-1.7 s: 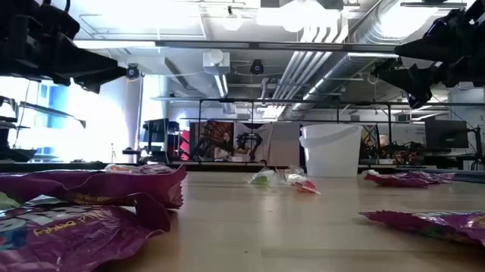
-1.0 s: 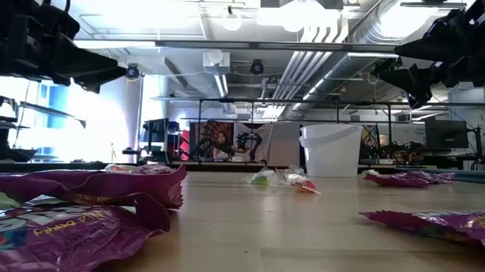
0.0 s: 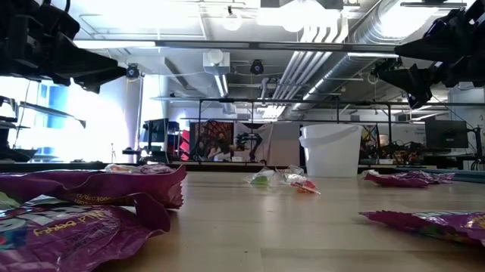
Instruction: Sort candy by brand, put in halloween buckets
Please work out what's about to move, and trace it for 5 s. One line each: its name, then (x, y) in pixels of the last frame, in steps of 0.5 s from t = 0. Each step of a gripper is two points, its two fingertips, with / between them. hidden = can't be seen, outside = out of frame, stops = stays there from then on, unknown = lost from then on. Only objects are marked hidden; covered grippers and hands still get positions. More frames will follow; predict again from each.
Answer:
robot's right gripper: (393, 54)/(379, 77) (393, 54)/(379, 77) (393, 54)/(378, 76) outside outside/(355, 9) (444, 3)/(459, 40) outside outside outside outside outside

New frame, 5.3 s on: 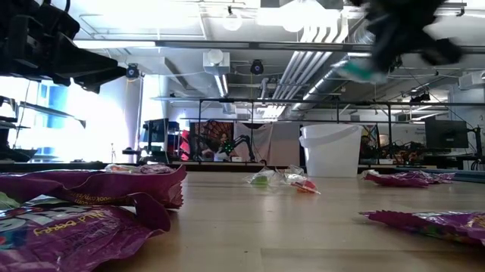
teal wrapped candy: (360, 72) (338, 108) hidden hidden hidden hidden hidden hidden hidden hidden hidden
green wrapped candy: (261, 178) (261, 178) (261, 178) (261, 178) (261, 178) (261, 178) (262, 175) (296, 119) (323, 119) hidden hidden
robot's left gripper: (125, 72)/(117, 65) (126, 72)/(117, 65) (126, 72)/(117, 65) (126, 72)/(117, 65) (125, 72)/(117, 65) (126, 72)/(117, 65) (126, 72)/(117, 65) (126, 72)/(117, 65) (126, 72)/(117, 65) (126, 72)/(117, 65) outside
robot's right gripper: (360, 77)/(360, 77) (345, 108)/(345, 108) (334, 115)/(343, 116) (275, 60)/(288, 72) (266, 139)/(281, 145) (249, 172)/(267, 173) (257, 182)/(267, 181) (292, 108)/(293, 108) (323, 121)/(326, 121) (309, 102)/(322, 107) (270, 12)/(277, 30)

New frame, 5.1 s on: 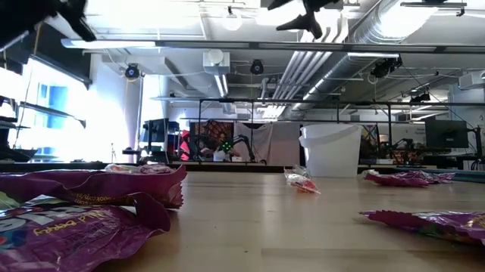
orange wrapped candy: (117, 169) (117, 169) (117, 169) (117, 169) (117, 169) (117, 169) (118, 166) (141, 124) (246, 92) (307, 103) (324, 116)
robot's left gripper: outside (144, 11)/outside (121, 122)/(126, 120) (115, 139)/(122, 139) (112, 157)/(122, 160) (115, 164)/(124, 168) (116, 168)/(117, 169) (144, 121)/(144, 121) (251, 99)/(251, 99) (314, 99)/(314, 99) (314, 119)/(321, 116)
robot's right gripper: (269, 12)/(277, 30) (267, 12)/(275, 30) outside/(274, 18) (272, 6)/(278, 24) (272, 8)/(279, 26) (272, 8)/(279, 26) (270, 5)/(277, 24) outside outside outside outside/(298, 1)

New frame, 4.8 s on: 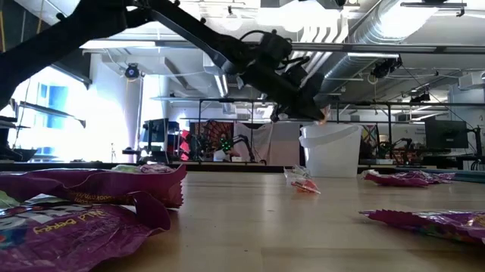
robot's left gripper: (320, 117)/(322, 116) (301, 113)/(312, 107) (218, 89)/(226, 80) (174, 83)/(167, 65) (109, 75)/(71, 44) (64, 90)/(45, 54) (38, 171)/(20, 167) (55, 176)/(47, 176) (67, 158)/(60, 156) (42, 162)/(27, 163) outside
robot's right gripper: outside/(298, 1) outside/(298, 0) outside/(301, 6) (297, 7)/(306, 21) (302, 13)/(312, 28) stops

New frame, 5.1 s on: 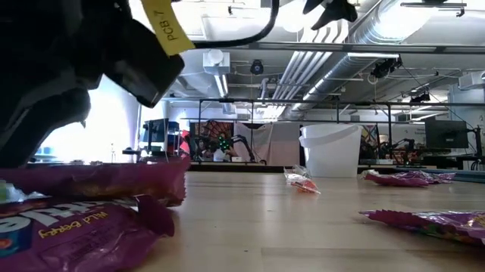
clear-wrapped candy: hidden hidden hidden hidden (277, 20) (326, 86) (326, 109) hidden hidden hidden hidden
robot's left gripper: outside (8, 102)/(7, 101) outside outside (286, 24)/(286, 23) (331, 83)/(331, 83) (322, 110)/(329, 107) (280, 71)/(284, 59) (253, 95)/(255, 78) (295, 138)/(287, 141) (298, 172)/(287, 177)
robot's right gripper: (304, 17)/(312, 31) (301, 21)/(310, 34) outside/(325, 16) outside/(334, 9) outside outside outside outside/(322, 0) outside/(333, 13) (312, 11)/(325, 24) (311, 13)/(324, 26)

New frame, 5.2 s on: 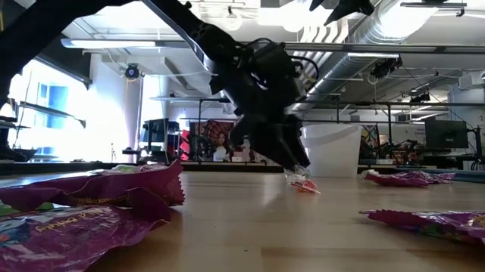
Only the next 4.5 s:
lime green wrapped candy: (296, 175) (297, 175) (299, 176) (299, 177) (299, 177) (298, 175) (279, 129) (263, 70) (287, 80) (310, 90)
robot's left gripper: (306, 165)/(297, 170) (299, 183)/(293, 185) (292, 183)/(292, 183) (283, 161)/(278, 162) (301, 166)/(290, 171) (300, 181)/(292, 185) (283, 136)/(282, 136) (236, 1)/(236, 1) outside (303, 65)/(303, 65)

